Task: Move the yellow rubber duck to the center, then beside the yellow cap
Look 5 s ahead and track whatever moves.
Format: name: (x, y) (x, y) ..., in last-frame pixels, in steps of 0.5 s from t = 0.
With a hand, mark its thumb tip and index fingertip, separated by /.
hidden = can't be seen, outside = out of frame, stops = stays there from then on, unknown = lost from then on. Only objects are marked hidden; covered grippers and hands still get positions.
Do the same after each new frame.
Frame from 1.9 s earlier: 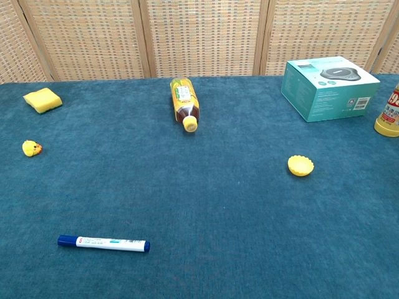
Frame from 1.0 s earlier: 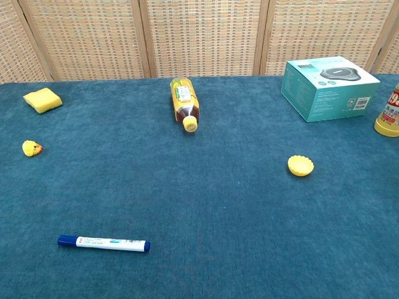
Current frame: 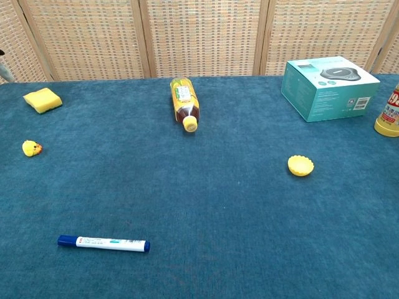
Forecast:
yellow rubber duck: (32, 148) (32, 148) (32, 148) (32, 148) (32, 148) (31, 150) (30, 152) (44, 140) (83, 129) (141, 136) (178, 151)
left robot hand: (0, 109)/(13, 82) (9, 133)/(26, 111) (12, 145)/(27, 128) (12, 150)/(25, 134) (17, 154)/(29, 139) (23, 158)/(33, 145) (25, 159)/(33, 147) (39, 147)/(47, 134) (78, 136)/(87, 122) (136, 144)/(145, 129) (172, 159)/(182, 145)

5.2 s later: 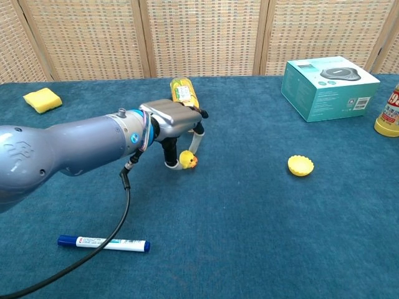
yellow rubber duck: (188, 159) (194, 169) stops
left robot hand: (182, 167)/(191, 153) (188, 175)/(201, 159) (183, 157)/(206, 128) (150, 97)/(180, 48) (39, 27)/(60, 6) outside outside outside outside outside outside
right robot hand: outside outside outside outside outside outside (352, 112)/(324, 61) (234, 143)/(213, 104) (215, 166)/(199, 133) (203, 173)/(192, 147) (201, 180)/(192, 157)

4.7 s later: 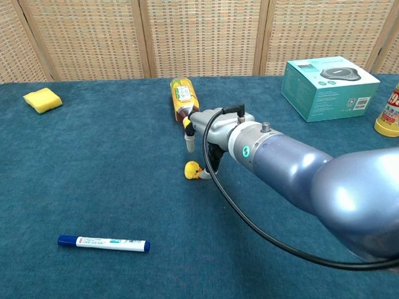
yellow rubber duck: (193, 170) (193, 170) (196, 173) (199, 175) (201, 174) (214, 161) (251, 147) (287, 148) (299, 154) (299, 158) (301, 163)
right robot hand: (201, 176)/(191, 151) (201, 183)/(192, 160) (199, 185)/(192, 165) (199, 186)/(193, 167) (202, 185)/(195, 166) (215, 172)/(208, 153) (251, 159)/(245, 140) (287, 159)/(280, 141) (300, 165)/(292, 147) (300, 168)/(292, 150) (308, 171)/(296, 148)

